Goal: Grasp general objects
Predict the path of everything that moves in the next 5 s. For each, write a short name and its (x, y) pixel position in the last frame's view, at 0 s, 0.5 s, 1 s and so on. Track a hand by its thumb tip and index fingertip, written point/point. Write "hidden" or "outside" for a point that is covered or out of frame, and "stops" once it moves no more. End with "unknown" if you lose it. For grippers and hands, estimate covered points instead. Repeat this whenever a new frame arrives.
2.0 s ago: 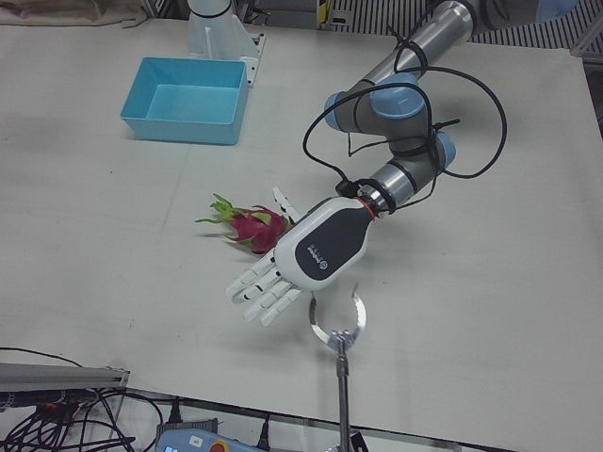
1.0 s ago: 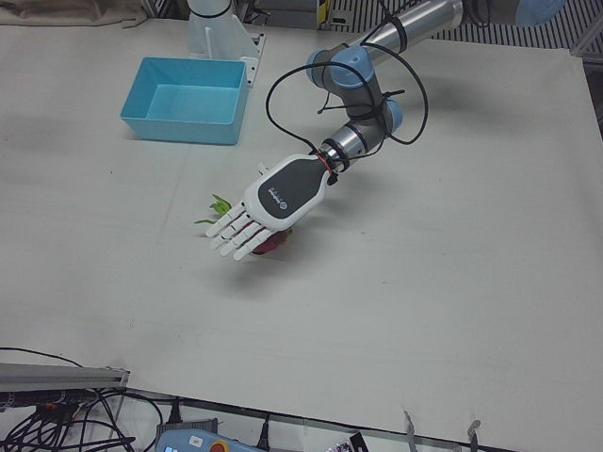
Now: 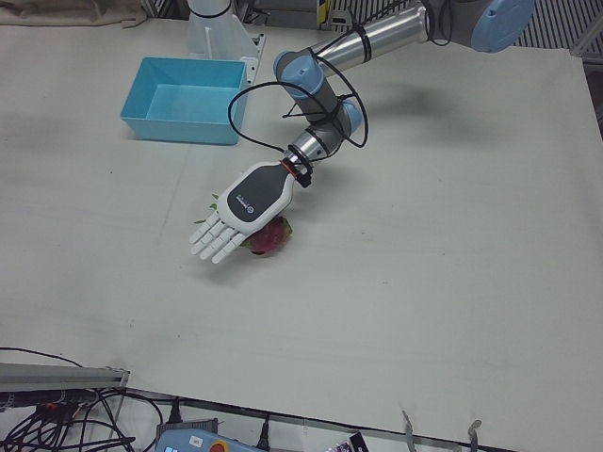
white robot hand: (241, 189)/(191, 241) (244, 194)/(191, 243) (246, 198)/(191, 246) (249, 202)/(193, 248) (255, 207)/(200, 253) (256, 212)/(207, 257) (256, 216)/(214, 261) (250, 216)/(204, 261) (245, 213)/(191, 259) (249, 215)/(198, 257) (254, 218)/(206, 259)

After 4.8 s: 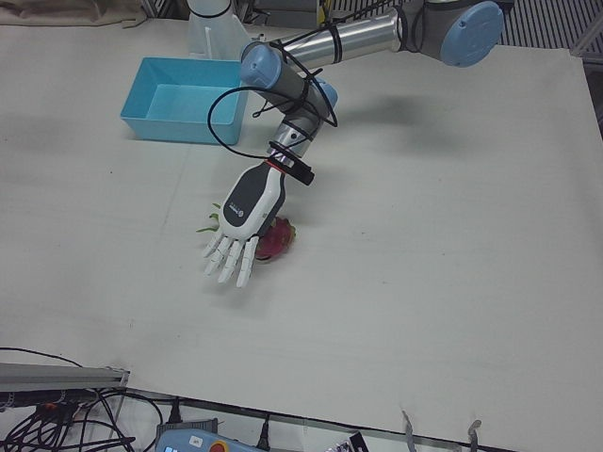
pink dragon fruit: (263, 236) (260, 238) (258, 240) (255, 239) (252, 234) (249, 229) (223, 205) (190, 172) (159, 119) (147, 93) (150, 90)
white robot hand: (253, 216)/(204, 255) (257, 224)/(210, 265) (262, 231)/(217, 275) (262, 236)/(220, 279) (256, 234)/(217, 273) (250, 233)/(214, 266) (226, 211)/(188, 245) (196, 179)/(155, 213) (162, 127)/(116, 156) (148, 100)/(100, 126) (152, 96)/(104, 120)

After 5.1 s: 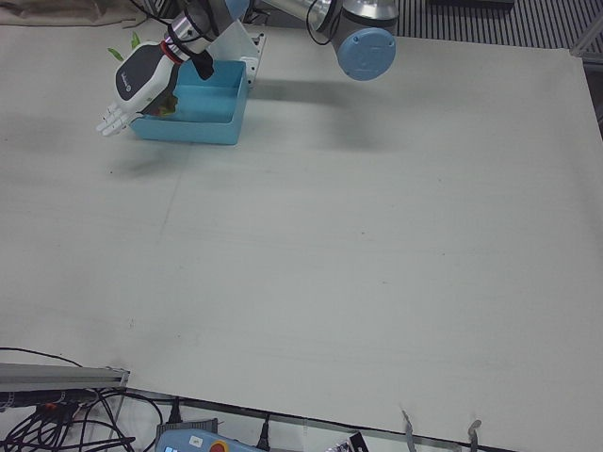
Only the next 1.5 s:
pink dragon fruit: (151, 89) (157, 96) (163, 102) hidden
white robot hand: (154, 95)/(105, 119) (155, 94)/(102, 125) (157, 93)/(100, 131) (147, 113)/(92, 151)

